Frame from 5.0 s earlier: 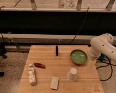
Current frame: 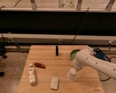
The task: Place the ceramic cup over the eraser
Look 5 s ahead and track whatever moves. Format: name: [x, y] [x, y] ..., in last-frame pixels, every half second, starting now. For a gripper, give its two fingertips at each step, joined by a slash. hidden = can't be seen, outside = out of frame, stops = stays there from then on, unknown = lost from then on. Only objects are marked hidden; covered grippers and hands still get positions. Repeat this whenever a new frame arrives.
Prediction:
white ceramic cup: [72, 75] [72, 75] [72, 75] [72, 74] [71, 72] [71, 71] [71, 69] [70, 68] [70, 66] [70, 64] [70, 63]
robot's right gripper: [77, 77]/[69, 65] [76, 77]/[69, 65] [76, 78]/[68, 66] [75, 78]/[69, 68] [73, 75]/[71, 72] [74, 72]/[73, 72] [73, 71]/[73, 70] [73, 68]/[73, 67] [72, 65]/[72, 64] [71, 62]/[71, 61] [71, 60]/[70, 60]

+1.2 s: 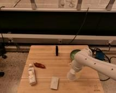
white ceramic cup: [72, 75] [71, 73] [71, 72] [71, 70] [71, 69] [70, 67] [70, 65] [70, 64] [69, 62] [69, 61] [68, 60]
robot's right gripper: [76, 78]/[68, 66] [74, 77]/[70, 70] [73, 74]/[72, 73] [73, 72]/[73, 71] [73, 69]/[73, 69] [73, 67]/[72, 66] [72, 64]/[72, 63] [71, 61]/[71, 60] [70, 60]/[70, 59] [70, 58]/[69, 58] [69, 58]/[68, 57]

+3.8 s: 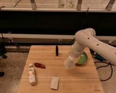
white ceramic cup: [70, 63] [69, 62] [68, 61] [67, 60] [67, 58] [66, 57] [65, 56] [65, 55] [64, 54] [63, 53] [63, 52]
robot's right gripper: [71, 60]/[70, 60] [70, 59]/[69, 58] [69, 58]/[69, 57] [69, 57]/[68, 56] [68, 56]/[67, 55] [67, 55]/[66, 54] [67, 54]/[66, 53] [66, 53]/[65, 52] [65, 52]/[64, 51] [64, 51]/[63, 51] [63, 51]/[62, 50]

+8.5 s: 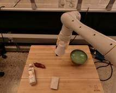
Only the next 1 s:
white ceramic cup: [61, 49] [61, 48] [60, 46]
robot's right gripper: [62, 48]/[61, 48] [61, 47]/[61, 47] [61, 45]/[60, 45]

